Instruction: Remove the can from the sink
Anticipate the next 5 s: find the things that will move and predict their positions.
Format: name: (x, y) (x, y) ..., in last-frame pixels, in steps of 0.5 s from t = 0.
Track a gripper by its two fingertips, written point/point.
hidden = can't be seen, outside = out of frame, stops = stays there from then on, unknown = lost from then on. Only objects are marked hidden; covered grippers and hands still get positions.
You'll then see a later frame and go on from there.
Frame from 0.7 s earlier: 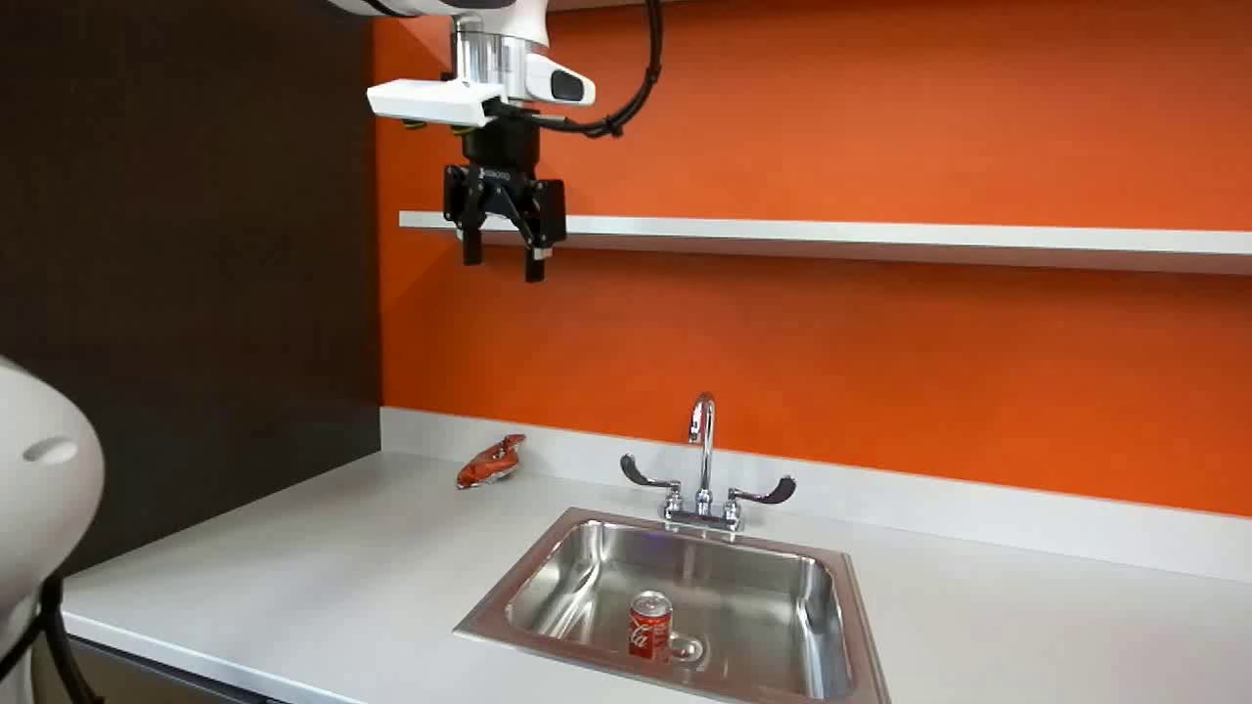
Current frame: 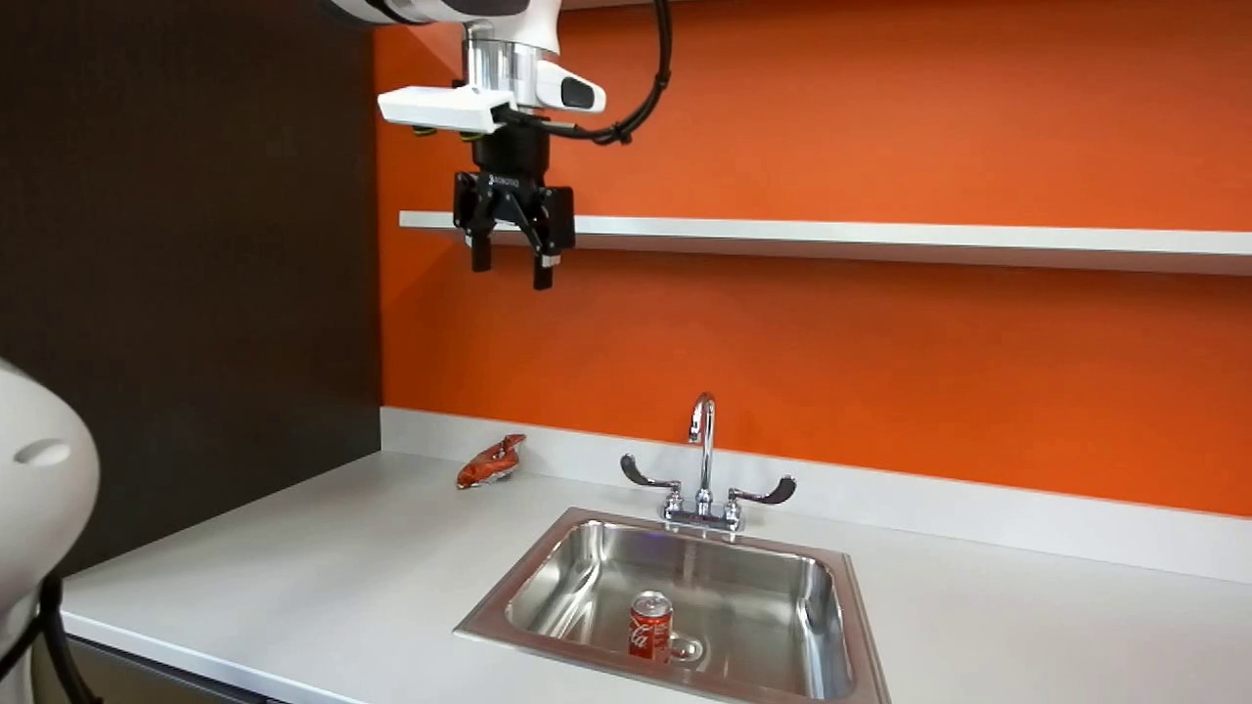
gripper: (546, 288)/(486, 273) (589, 331)/(531, 311) (646, 380)/(586, 357) (676, 433)/(617, 410) (679, 497)/(623, 469) (689, 551)/(633, 519) (695, 582)/(639, 547) (694, 594)/(641, 560) (690, 602)/(639, 569) (682, 607)/(630, 577) (676, 617)/(623, 588)

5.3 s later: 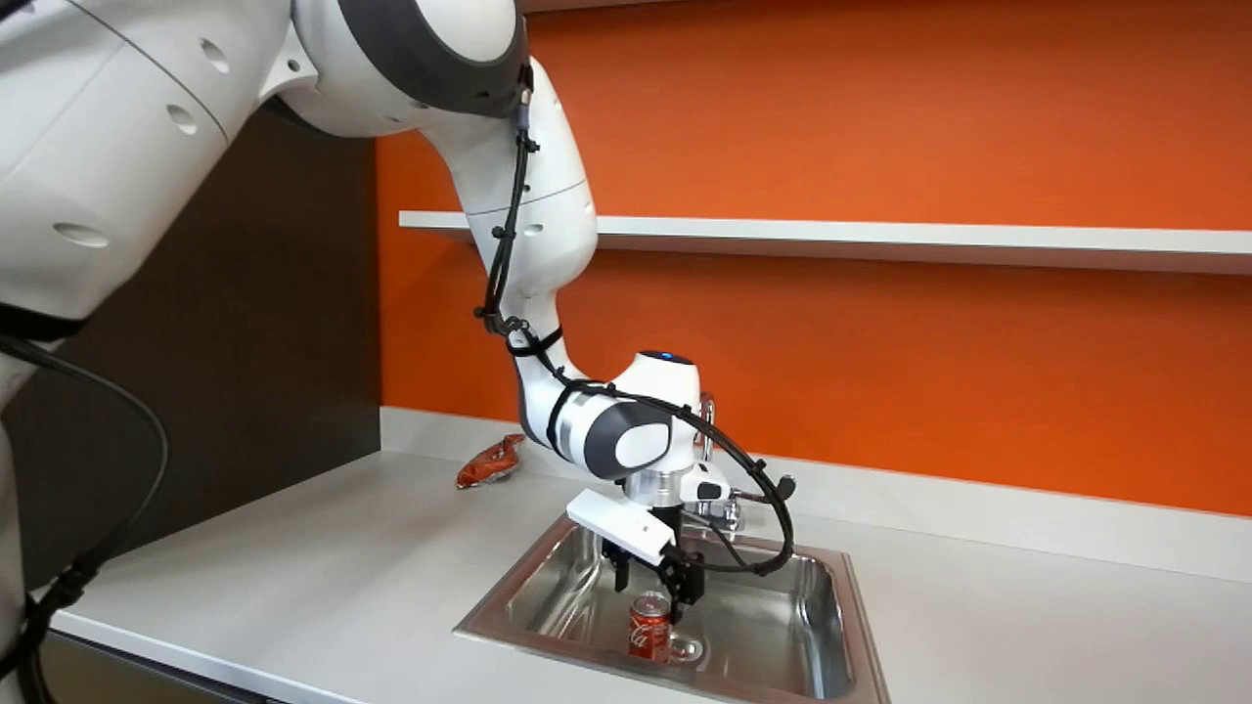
red Coca-Cola can: (650, 632) (650, 632) (650, 632) (648, 633) (644, 630) (642, 584) (593, 561) (540, 540) (487, 518) (452, 541) (447, 553)
gripper: (675, 620)/(622, 592) (674, 628)/(621, 601) (674, 631)/(621, 603) (669, 634)/(627, 611) (663, 629)/(629, 611) (660, 580)/(626, 565) (629, 547)/(594, 533) (580, 508)/(544, 495) (511, 508)/(472, 498) (475, 527)/(433, 521) (472, 538)/(428, 534)

